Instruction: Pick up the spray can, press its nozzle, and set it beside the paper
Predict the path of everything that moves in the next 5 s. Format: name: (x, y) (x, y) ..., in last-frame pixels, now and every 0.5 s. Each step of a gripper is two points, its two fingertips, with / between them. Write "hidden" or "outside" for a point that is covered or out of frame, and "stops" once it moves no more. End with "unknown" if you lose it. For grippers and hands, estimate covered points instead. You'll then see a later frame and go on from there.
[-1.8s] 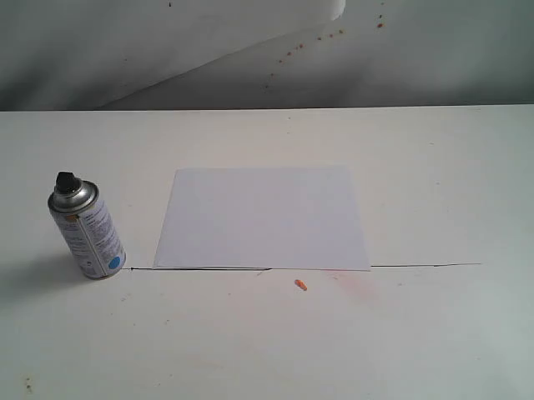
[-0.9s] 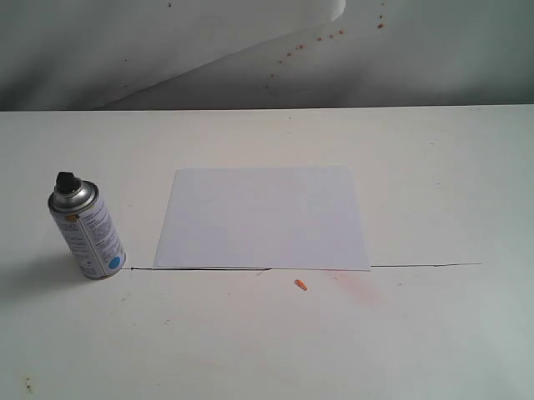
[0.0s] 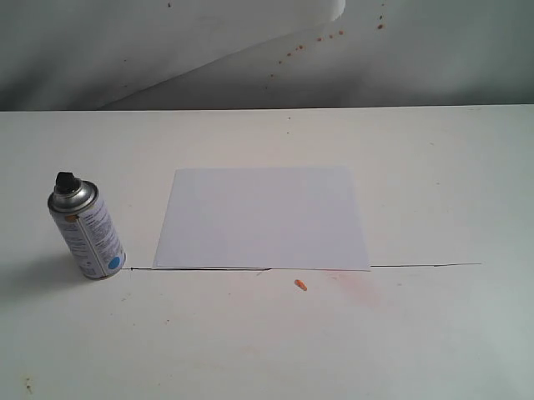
robot's left gripper: outside outside outside outside outside outside/(33, 247) outside/(40, 241) (27, 257)/(99, 295) (27, 247)/(100, 283) (21, 232)/(97, 262) (35, 213)/(109, 242)

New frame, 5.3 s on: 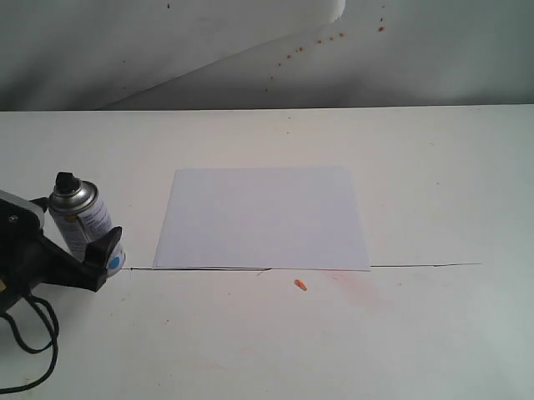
spray can with black nozzle: (88, 228) (88, 228) (88, 228) (88, 228) (81, 212) (70, 185) (113, 163) (159, 145) (164, 136) (160, 143) (168, 145)
robot's left gripper: (47, 204)/(117, 232) (71, 208)/(135, 237) (75, 209)/(138, 239) (76, 210)/(138, 240) (84, 211)/(124, 221) (65, 190)/(107, 199) (119, 136)/(157, 160) (154, 131)/(185, 160) (157, 126)/(190, 152) (153, 130)/(183, 159) (161, 126)/(187, 161)

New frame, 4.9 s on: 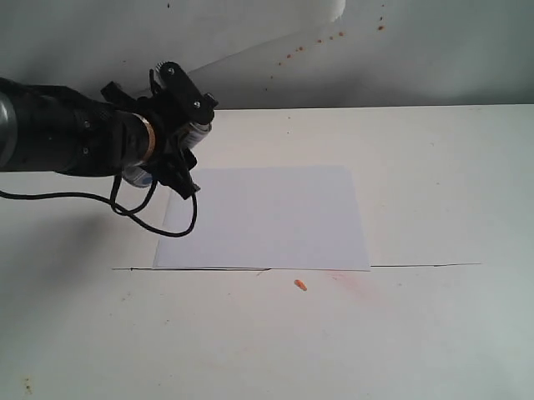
spray can with black nozzle: (168, 145) hidden hidden hidden (204, 177) (204, 176) (204, 176) (205, 176) stops
robot's left gripper: (160, 126)/(187, 161) (178, 127)/(200, 166) (207, 133)/(227, 172) (201, 148)/(221, 186) (200, 162)/(217, 202) (200, 161)/(217, 201) (201, 159)/(217, 199) (202, 161)/(219, 201) (209, 163)/(225, 202) stops
robot's right gripper: outside outside outside outside outside outside (480, 82)/(480, 82) (361, 118)/(361, 118) (342, 104)/(342, 104) (290, 133)/(290, 133) (275, 147)/(275, 147)

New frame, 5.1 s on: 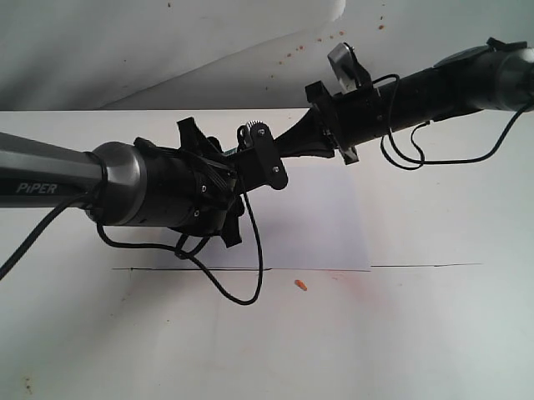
spray can with black nozzle: (209, 177) (205, 178) (205, 173) (206, 162) (211, 139) (219, 105) (227, 72) (217, 52) (140, 37) (76, 66) (112, 102)
robot's left gripper: (209, 161)/(225, 201) (204, 162)/(220, 202) (204, 162)/(219, 202) (202, 163)/(224, 200) (199, 101)/(236, 128) (207, 65)/(249, 91) (219, 67)/(262, 92) (214, 53)/(257, 65) (132, 29)/(172, 28) (65, 77)/(111, 79) (103, 107)/(143, 113)
robot's right gripper: (271, 149)/(271, 149) (261, 154)/(261, 154) (281, 151)/(281, 151) (427, 58)/(427, 58) outside outside outside stops

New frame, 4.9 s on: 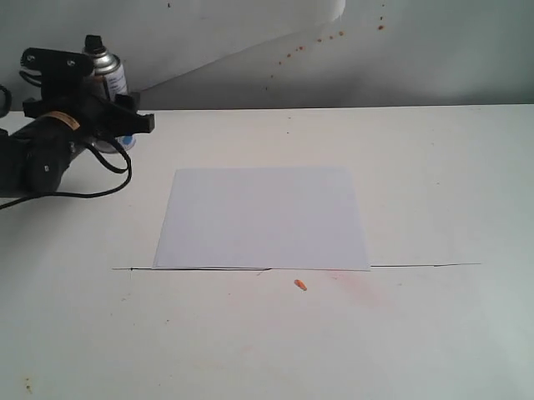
spray can with black nozzle: (108, 97) (128, 119) (141, 122) (147, 123) stops
robot's left gripper: (97, 94)/(139, 100) (119, 117)/(155, 121) (137, 122)/(171, 127) (136, 120)/(178, 125) (95, 9)/(153, 24) outside outside outside stops

